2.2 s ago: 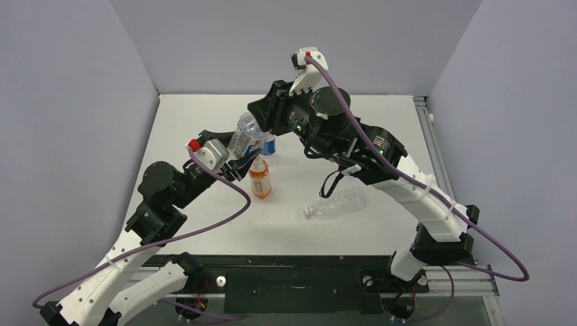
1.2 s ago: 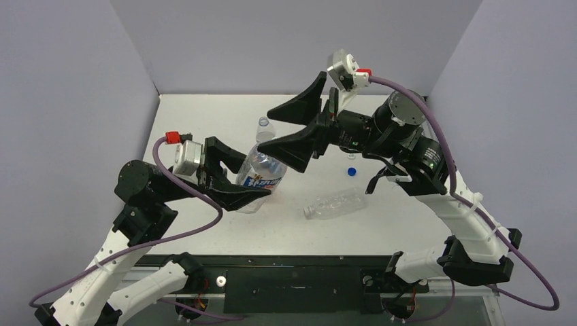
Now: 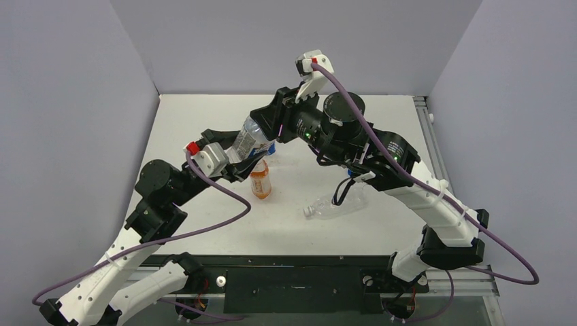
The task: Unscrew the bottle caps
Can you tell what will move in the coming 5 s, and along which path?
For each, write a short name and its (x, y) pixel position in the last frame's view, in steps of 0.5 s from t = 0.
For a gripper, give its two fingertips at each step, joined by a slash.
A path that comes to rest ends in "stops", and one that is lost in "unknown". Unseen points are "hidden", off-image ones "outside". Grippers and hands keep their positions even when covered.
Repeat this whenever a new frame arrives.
clear bottle with blue, white and orange label: (250, 141) (260, 168) (257, 158) (255, 147) (258, 154) (260, 161) (260, 158) (257, 147) (250, 138) stops
robot's left gripper: (255, 132)/(265, 146) (269, 158)/(273, 176) (269, 162)/(272, 180) (260, 139)/(269, 155) (256, 134)/(266, 149) (261, 141)/(270, 156) (272, 165)/(273, 183) (263, 142)/(271, 158) (252, 131)/(264, 144) stops
robot's right gripper: (253, 113)/(261, 110) (253, 145)/(255, 137) (253, 146)/(263, 120) (260, 105)/(286, 94) (256, 111)/(263, 109) (257, 119)/(262, 115) (265, 151)/(265, 143) (266, 111)/(287, 95) (253, 107)/(272, 101) (254, 106)/(270, 102) (253, 104)/(260, 103)

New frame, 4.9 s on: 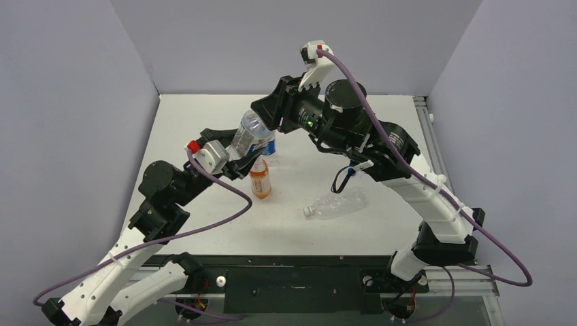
clear bottle with blue, white and orange label: (250, 136) (253, 140) (260, 171) (263, 176) (260, 154) (256, 144) (256, 144) (265, 158) (267, 169) (264, 152) (256, 142)
robot's left gripper: (252, 130)/(264, 143) (256, 133)/(267, 147) (270, 164)/(272, 182) (272, 168)/(274, 186) (265, 149)/(271, 165) (259, 136)/(269, 150) (258, 136)/(268, 150) (272, 154)/(277, 170) (276, 167)/(278, 184) (266, 146)/(273, 161) (255, 133)/(266, 146)
robot's right gripper: (253, 104)/(261, 103) (253, 109)/(259, 106) (265, 145)/(265, 138) (273, 149)/(271, 142) (267, 122)/(284, 101) (252, 111)/(271, 103) (257, 111)/(263, 108) (269, 129)/(272, 124) (272, 146)/(274, 131) (266, 112)/(289, 100) (256, 108)/(272, 103)

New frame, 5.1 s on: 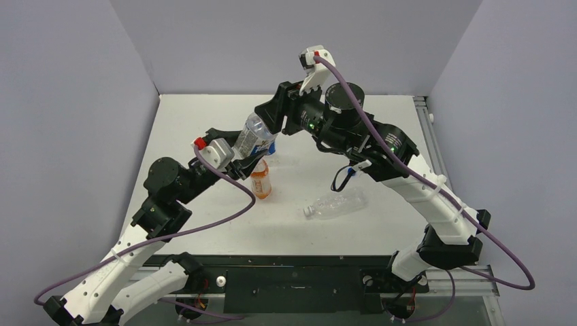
clear bottle with blue, white and orange label: (253, 139) (260, 145) (264, 159) (262, 170) (263, 167) (263, 165) (265, 162) (267, 157) (268, 156) (272, 157) (294, 152)
blue bottle cap: (352, 171) (352, 171) (352, 171) (352, 171) (352, 172) (356, 176) (363, 176) stops
robot's left gripper: (255, 132)/(266, 146) (259, 136)/(269, 149) (273, 160)/(277, 176) (266, 164)/(271, 180) (266, 163)/(272, 178) (266, 162)/(272, 177) (267, 160)/(273, 175) (268, 155)/(275, 169) (269, 155)/(276, 168) (266, 148)/(279, 173) (250, 159)/(269, 183)
robot's right gripper: (257, 109)/(268, 106) (264, 110)/(270, 107) (292, 87)/(296, 83) (336, 141)/(341, 141) (337, 159)/(342, 160) (340, 167)/(348, 169) (334, 154)/(348, 159) (311, 100)/(327, 99) (272, 129)/(281, 121) (270, 134)/(274, 130) (297, 130)/(304, 127)

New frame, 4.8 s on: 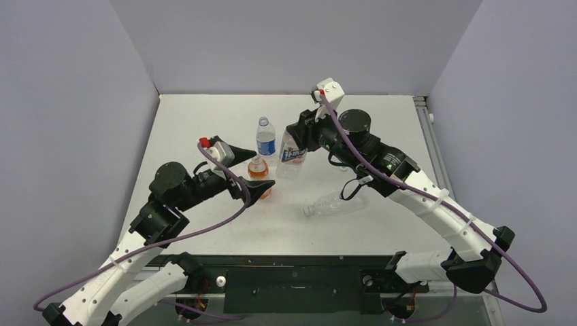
clear unlabelled bottle: (336, 205) (336, 205) (336, 205) (336, 205) (336, 205) (336, 205) (336, 206) (336, 210) (336, 209) (337, 211) (344, 230)
robot's left gripper: (257, 153)/(274, 178) (246, 166)/(264, 191) (246, 166)/(264, 192) (246, 165)/(264, 191) (247, 165)/(264, 191) (246, 163)/(264, 189) (248, 164)/(264, 191) (248, 161)/(265, 189) (248, 159)/(265, 187) (248, 155)/(265, 184) (248, 152)/(265, 182)
robot's right gripper: (289, 127)/(296, 124) (296, 131)/(302, 129) (298, 135)/(304, 134) (295, 137)/(308, 135) (298, 128)/(321, 127) (350, 137)/(371, 142) (355, 178)/(373, 182) (351, 196)/(368, 199) (323, 195)/(345, 189) (316, 211)/(335, 201) (321, 217)/(339, 209)

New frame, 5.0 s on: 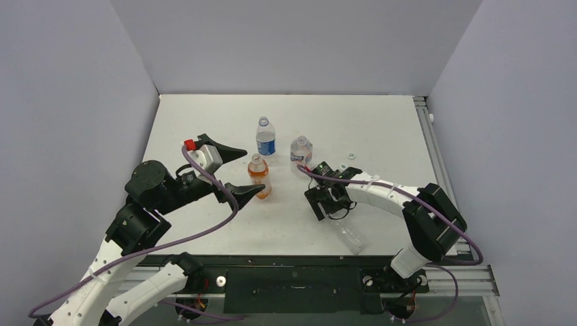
clear unlabelled bottle: (344, 231) (343, 222) (305, 162) (266, 148) (255, 147) (251, 146) (248, 149) (249, 153) (251, 149) (252, 147) (259, 157)
robot's left gripper: (248, 152)/(265, 182) (247, 153)/(264, 182) (253, 152)/(268, 179) (266, 159)/(276, 188) (264, 156)/(274, 177) (261, 154)/(267, 165) (257, 152)/(264, 165) (257, 152)/(264, 164) (257, 154)/(265, 166) (258, 154)/(266, 166) (267, 167)/(272, 180)
robot's right gripper: (322, 217)/(339, 209) (321, 202)/(334, 197) (296, 129)/(310, 124) (248, 131)/(261, 122) (240, 133)/(253, 123) (240, 136)/(260, 122) (237, 114)/(262, 100) (235, 129)/(254, 119) (251, 121)/(261, 115) (250, 117)/(256, 113) (254, 127)/(257, 121)

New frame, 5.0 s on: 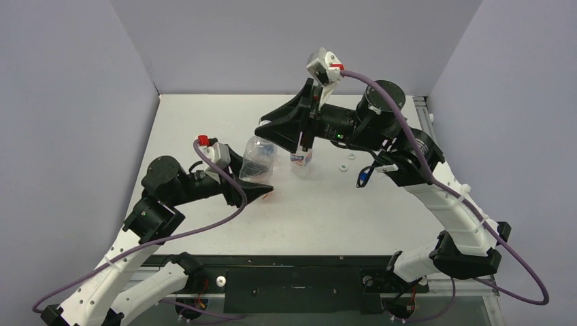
clear unlabelled bottle: (260, 158) (261, 162) (256, 155) (257, 150) (258, 151) (262, 157) (266, 173) (257, 147) (259, 144) (265, 158) (265, 158)
robot's left gripper: (269, 170)/(273, 183) (273, 175)/(274, 190) (262, 155)/(269, 168) (262, 156)/(269, 168) (262, 156)/(269, 168) (271, 168)/(276, 180) (277, 188)/(277, 202) (264, 150)/(271, 162) (261, 150)/(268, 161) (272, 169)/(276, 182) (276, 185)/(277, 199)
robot's right gripper: (255, 131)/(258, 125) (265, 140)/(277, 115) (243, 125)/(261, 112) (255, 118)/(270, 109) (254, 120)/(263, 114) (257, 130)/(260, 124) (264, 157)/(268, 130) (254, 112)/(280, 97) (258, 111)/(264, 108) (260, 129)/(263, 123) (266, 148)/(275, 123)

